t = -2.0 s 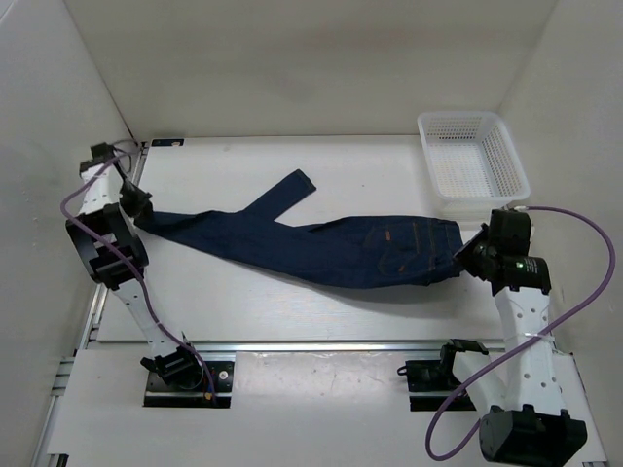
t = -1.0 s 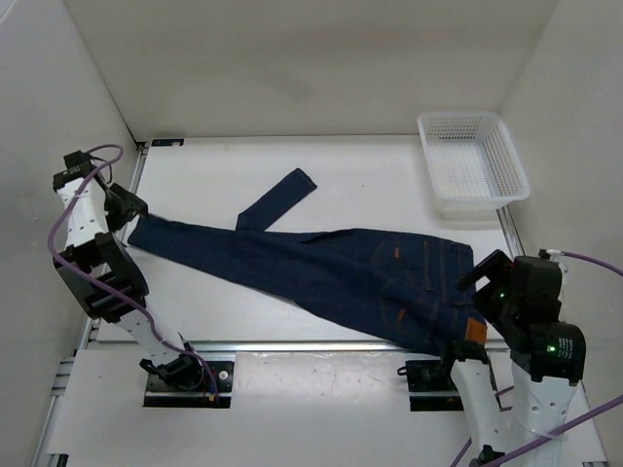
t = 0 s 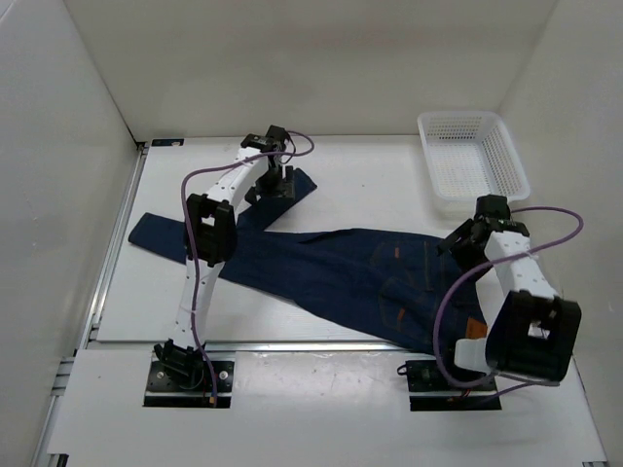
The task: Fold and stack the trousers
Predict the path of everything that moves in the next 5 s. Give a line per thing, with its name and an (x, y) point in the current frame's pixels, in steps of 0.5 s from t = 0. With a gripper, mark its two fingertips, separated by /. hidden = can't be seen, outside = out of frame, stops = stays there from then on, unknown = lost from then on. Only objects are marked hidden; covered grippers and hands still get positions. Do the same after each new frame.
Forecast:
dark blue denim trousers: (341, 269) (341, 269) (348, 260) (354, 252) (354, 254) (354, 254) (352, 256) stops
robot's left gripper: (259, 208)/(286, 207) (275, 210)/(275, 210) (259, 184)/(259, 184) (233, 141)/(251, 128) (233, 182)/(233, 182) (241, 193)/(265, 183) (262, 195)/(262, 195) (233, 159)/(262, 152) (203, 196)/(222, 189) (205, 208)/(229, 197) (222, 201)/(222, 201)
robot's right gripper: (442, 255)/(460, 275) (449, 259)/(453, 264) (460, 251)/(460, 251) (479, 242)/(483, 248) (468, 235)/(468, 235) (422, 233)/(445, 251) (421, 242)/(437, 254) (426, 246)/(435, 254) (444, 236)/(461, 252) (463, 244)/(479, 262) (469, 252)/(469, 252)

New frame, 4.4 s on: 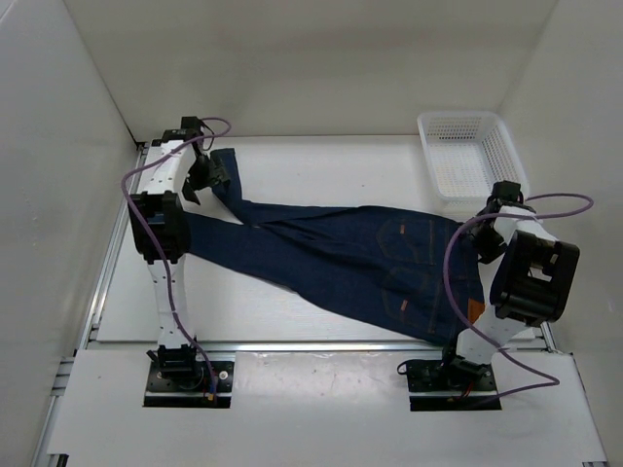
robot's left gripper: (201, 203)/(225, 192) (222, 204)/(223, 203) (210, 180)/(210, 180) (208, 199)/(225, 193) (170, 234)/(187, 223) (182, 255)/(196, 243) (186, 251)/(192, 246) (187, 244)/(187, 244) (165, 132)/(165, 132) (173, 243)/(191, 226) (176, 251)/(189, 239)
robot's right gripper: (464, 241)/(480, 260) (469, 252)/(469, 252) (480, 247)/(480, 247) (485, 254)/(485, 254) (483, 253)/(483, 253) stops

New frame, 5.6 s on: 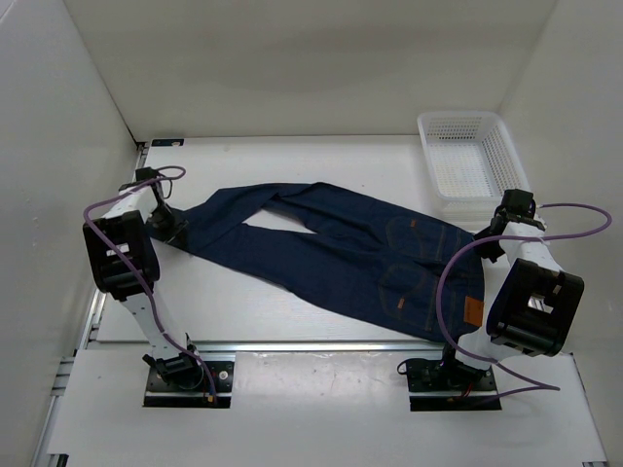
robot's left gripper: (185, 244)/(185, 244) (175, 220)/(175, 220) (167, 138)/(167, 137) (193, 173)/(193, 173) (192, 181)/(211, 168) (179, 194)/(194, 183) (185, 184)/(191, 180) (179, 177)/(179, 177) (148, 157)/(148, 157) (164, 181)/(183, 164) (196, 158)/(196, 158)
robot's right gripper: (479, 252)/(479, 252) (480, 252)/(480, 252) (488, 255)/(488, 255) (490, 257)/(490, 257) (490, 257)/(490, 257) (489, 257)/(489, 257) (489, 257)/(489, 257) (489, 257)/(489, 257) (493, 255)/(493, 255) (491, 258)/(491, 258) (483, 239)/(483, 239)

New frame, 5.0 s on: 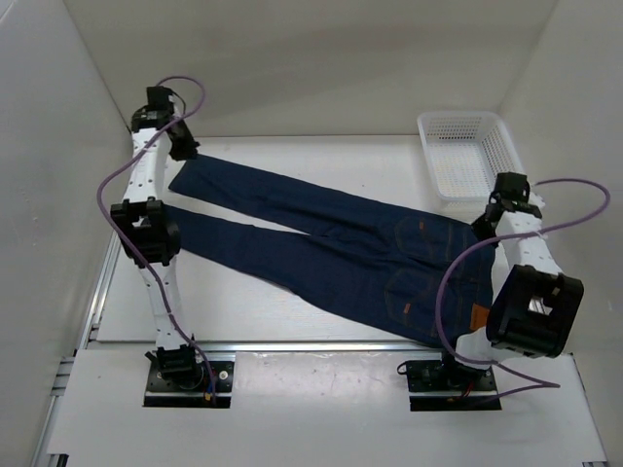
dark blue denim trousers: (343, 248) (343, 248) (343, 248) (343, 249) (341, 257) (341, 258) (341, 258) (341, 258) (338, 261) stops
robot's left gripper: (196, 158)/(196, 158) (196, 211)/(219, 200) (213, 215)/(228, 207) (237, 207)/(249, 201) (213, 229)/(224, 222) (168, 230)/(181, 219) (152, 254)/(162, 240) (155, 251)/(158, 247) (136, 243)/(141, 238) (138, 253)/(146, 244) (153, 270)/(169, 254)
robot's right gripper: (483, 238)/(483, 238) (450, 238)/(466, 253) (393, 244)/(393, 245) (369, 246)/(370, 246) (367, 261)/(369, 261) (411, 229)/(428, 236) (404, 242)/(424, 250) (405, 236)/(425, 244) (408, 239)/(428, 246) (409, 238)/(429, 245) (416, 261)/(434, 270)

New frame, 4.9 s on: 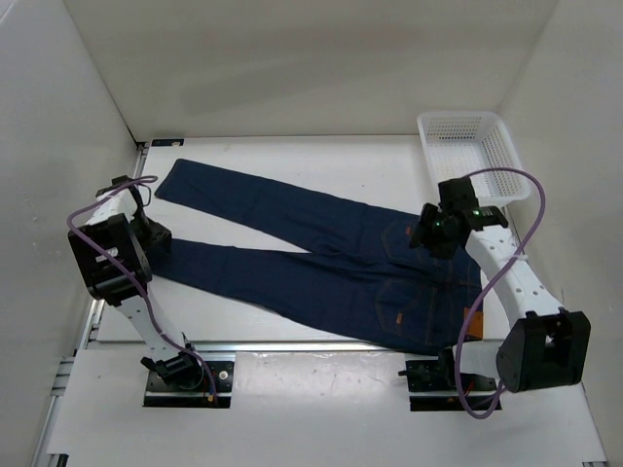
dark blue denim trousers: (336, 263) (336, 263) (336, 257) (332, 244) (330, 242) stops
robot's left gripper: (152, 268)/(167, 252) (166, 261)/(166, 261) (165, 226)/(165, 226) (171, 225)/(171, 225) (155, 230)/(179, 213) (163, 258)/(178, 244) (177, 251)/(177, 251) (174, 245)/(174, 245) (167, 233)/(169, 231) (167, 240)/(167, 240) (160, 264)/(178, 246)
robot's right gripper: (412, 246)/(430, 254) (407, 307)/(422, 321) (409, 290)/(418, 300) (414, 263)/(423, 273) (432, 241)/(445, 254) (417, 304)/(430, 319) (408, 319)/(417, 335) (416, 315)/(420, 325) (430, 298)/(430, 298) (435, 302)/(435, 302) (435, 302)/(435, 302)

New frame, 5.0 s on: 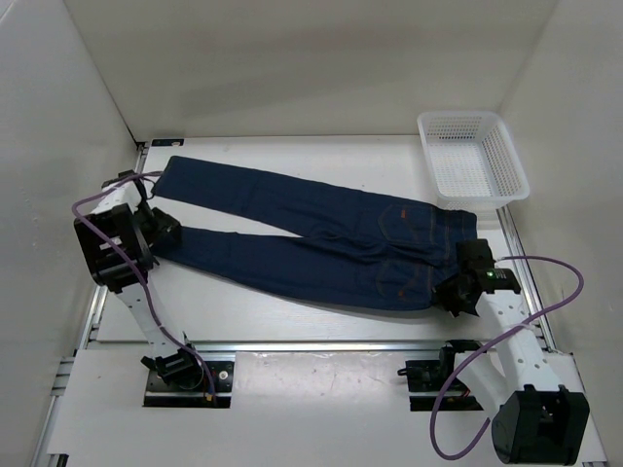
robot's left gripper: (159, 263)/(178, 244) (162, 250)/(162, 250) (140, 219)/(165, 204) (149, 245)/(163, 235) (153, 238)/(154, 237) (124, 241)/(146, 225) (145, 275)/(161, 258) (157, 261)/(157, 261) (144, 242)/(144, 242) (134, 230)/(134, 230) (148, 181)/(148, 181)
robot's right gripper: (435, 302)/(435, 302) (434, 300)/(434, 300) (436, 297)/(436, 297) (438, 300)/(438, 300) (437, 300)/(437, 300) (437, 300)/(437, 300) (437, 301)/(437, 301) (437, 300)/(437, 300) (445, 295)/(445, 295) (457, 293)/(457, 293) (460, 272)/(460, 272)

